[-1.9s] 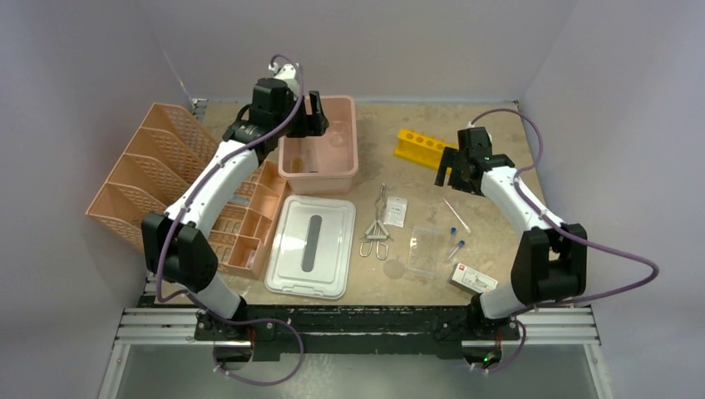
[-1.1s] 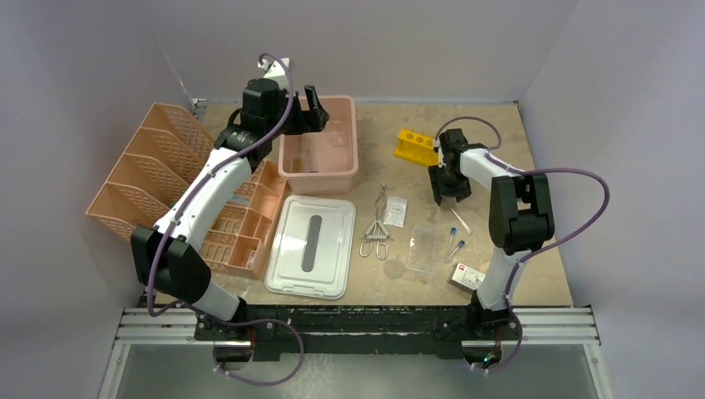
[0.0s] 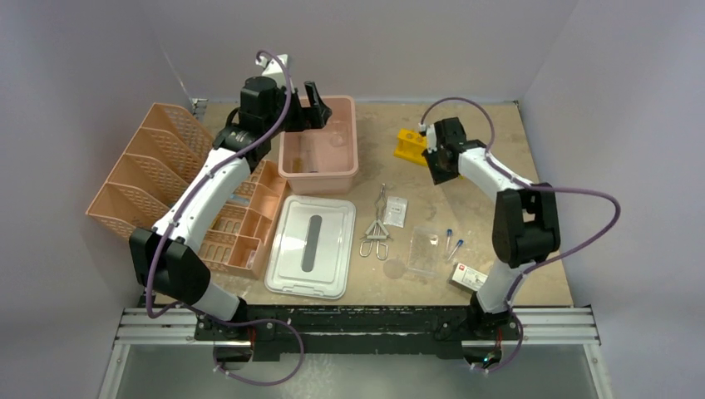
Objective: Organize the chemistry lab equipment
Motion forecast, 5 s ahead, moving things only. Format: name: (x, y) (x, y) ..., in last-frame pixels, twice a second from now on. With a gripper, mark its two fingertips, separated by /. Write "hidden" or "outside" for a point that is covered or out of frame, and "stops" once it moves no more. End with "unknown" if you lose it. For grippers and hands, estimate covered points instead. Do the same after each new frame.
clear glass test tube: (435, 204) (428, 160) (407, 135) (402, 138) (397, 149) (392, 160) (386, 164) (381, 163) (395, 149) (423, 118) (414, 121)
robot's left gripper: (300, 113)/(330, 111) (326, 127)/(350, 124) (384, 142)/(400, 141) (402, 150)/(406, 150) (399, 161)/(403, 162) (393, 166)/(397, 168) (388, 162)/(391, 165) (383, 163)/(386, 166) (360, 142)/(375, 150) (324, 133)/(343, 134) (321, 136)/(339, 136)
robot's right gripper: (436, 181)/(440, 179) (427, 133)/(432, 132) (410, 111)/(413, 112) (405, 116)/(407, 117) (398, 127)/(408, 133) (397, 136)/(409, 145) (397, 142)/(404, 147) (395, 138)/(398, 140) (415, 119)/(420, 120) (424, 100)/(430, 100) (414, 107)/(419, 106)

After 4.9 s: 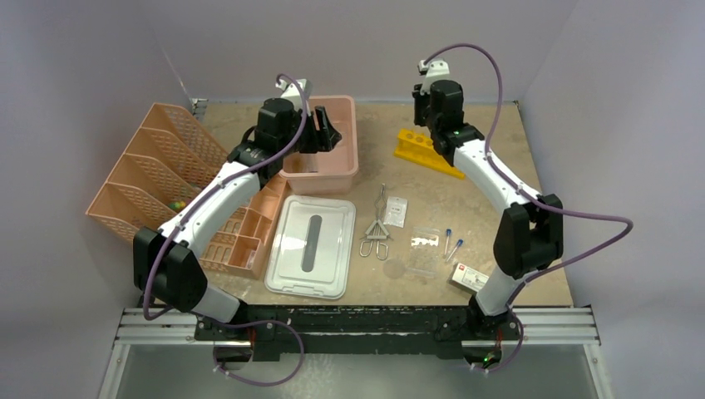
clear glass test tube: (414, 120) (412, 124) (409, 127) (407, 131) stops
robot's right gripper: (416, 105)/(422, 104) (412, 107)/(417, 107) (412, 112)/(417, 112) (408, 120)/(413, 120) (408, 127)/(413, 126) (402, 126)/(423, 125) (408, 137)/(430, 138) (383, 201)/(400, 201) (375, 192)/(388, 194) (377, 190)/(384, 190) (381, 186)/(381, 186)

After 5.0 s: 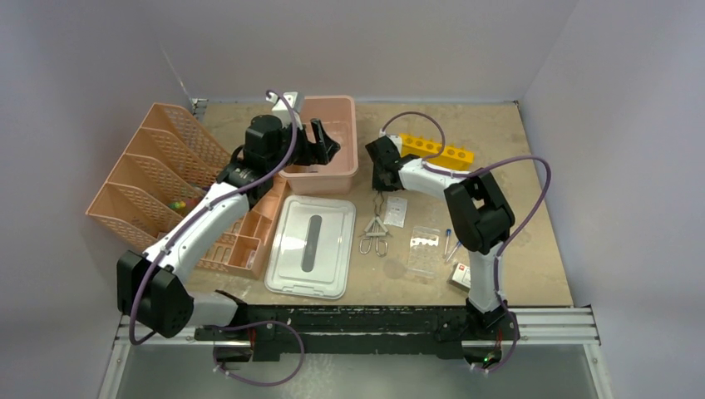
metal crucible tongs: (374, 222) (376, 207) (376, 201) (381, 192) (387, 183) (384, 172) (345, 152) (310, 136) (312, 156) stops
white clay triangle: (376, 228) (380, 229) (391, 247) stops
robot's left gripper: (314, 144)/(338, 145) (324, 148)/(346, 148) (334, 153)/(355, 153) (367, 172)/(385, 176) (386, 179)/(394, 182) (396, 177)/(397, 178) (343, 138)/(344, 137) (311, 144)/(313, 143) (314, 162)/(315, 162) (316, 162)/(317, 162) (313, 169)/(316, 169)
robot's right gripper: (381, 186)/(381, 186) (385, 162)/(385, 162) (387, 154)/(387, 154) (399, 141)/(399, 141) (412, 123)/(412, 123) (407, 120)/(415, 123) (403, 111)/(424, 116) (397, 122)/(418, 128) (398, 124)/(418, 131) stops

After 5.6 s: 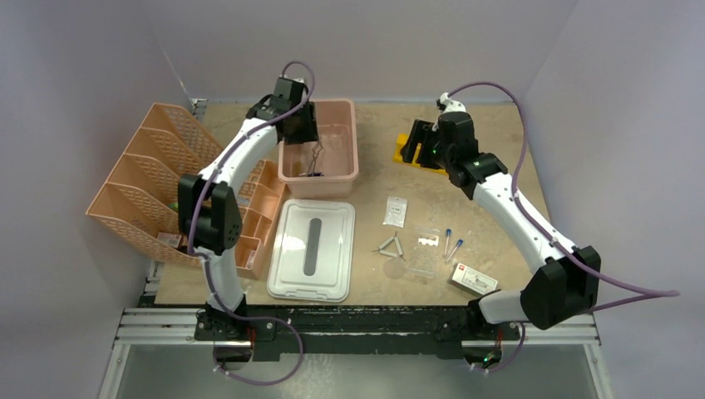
white clay triangle: (391, 247) (391, 247) (391, 247) (391, 246) (386, 227) (380, 192) (376, 167) (370, 162) (345, 160) (312, 160) (310, 167)
robot's left gripper: (304, 141)/(318, 139) (302, 137)/(318, 136) (304, 139)/(320, 138) (300, 135)/(316, 133) (289, 126)/(305, 123) (318, 131)/(332, 129) (364, 162)/(372, 165) (367, 167)/(369, 168) (326, 146)/(329, 146) (312, 159)/(316, 159) (311, 169)/(314, 169)
robot's right gripper: (403, 151)/(425, 154) (391, 213)/(397, 212) (395, 239)/(402, 237) (395, 245)/(400, 244) (394, 234)/(394, 234) (390, 182)/(390, 182) (383, 161)/(383, 161) (377, 161)/(388, 157) (383, 152)/(407, 150) (382, 157)/(405, 155) (383, 158)/(407, 157)

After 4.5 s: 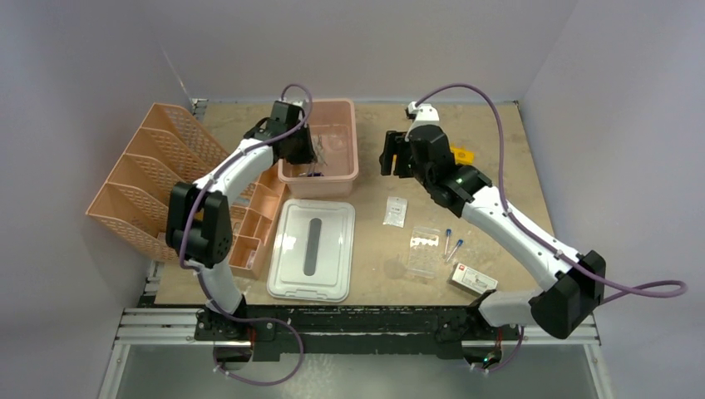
white clay triangle: (311, 160) (310, 167) (318, 168) (324, 166) stops
clear funnel: (394, 267) (394, 267) (394, 267) (394, 267) (394, 267) (394, 267) (394, 268) (391, 259) (370, 195) (348, 131) (339, 132)
robot's left gripper: (313, 160)/(316, 160) (311, 169)/(314, 168) (303, 158)/(313, 158) (298, 120)/(313, 119) (300, 122)/(315, 121) (300, 123)/(315, 121) (296, 126)/(312, 125) (294, 128)/(309, 126) (297, 132)/(318, 128) (316, 130)/(331, 123) (329, 125)/(333, 121)
robot's right gripper: (382, 157)/(405, 156) (383, 158)/(407, 157) (384, 165)/(408, 164) (376, 211)/(397, 203) (391, 247)/(401, 242) (393, 254)/(400, 251) (392, 259)/(397, 256) (396, 260)/(396, 260) (389, 193)/(389, 193) (370, 130)/(370, 130) (358, 131)/(358, 131)

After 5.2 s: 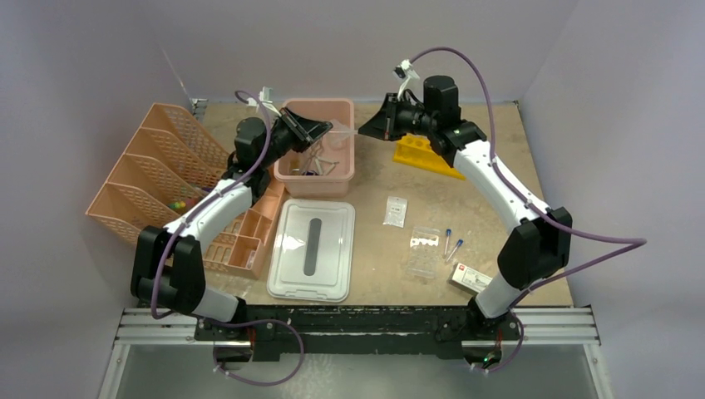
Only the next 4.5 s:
clear funnel: (338, 132) (333, 131) (302, 139) (321, 152) (329, 146) (333, 142) stops
robot's left gripper: (331, 125)/(331, 125) (325, 122)/(326, 122) (297, 132)/(298, 131) (318, 163)/(320, 163) (313, 163)/(325, 161) (292, 125)/(321, 119) (273, 125)/(300, 114) (263, 123)/(291, 112) (269, 123)/(297, 114) (274, 126)/(301, 118)
robot's right gripper: (359, 130)/(359, 130) (357, 127)/(370, 126) (369, 127)/(385, 128) (376, 134)/(393, 136) (390, 166)/(408, 167) (397, 199)/(416, 200) (395, 207)/(410, 208) (393, 205)/(400, 206) (395, 206)/(395, 206) (388, 202)/(400, 202)

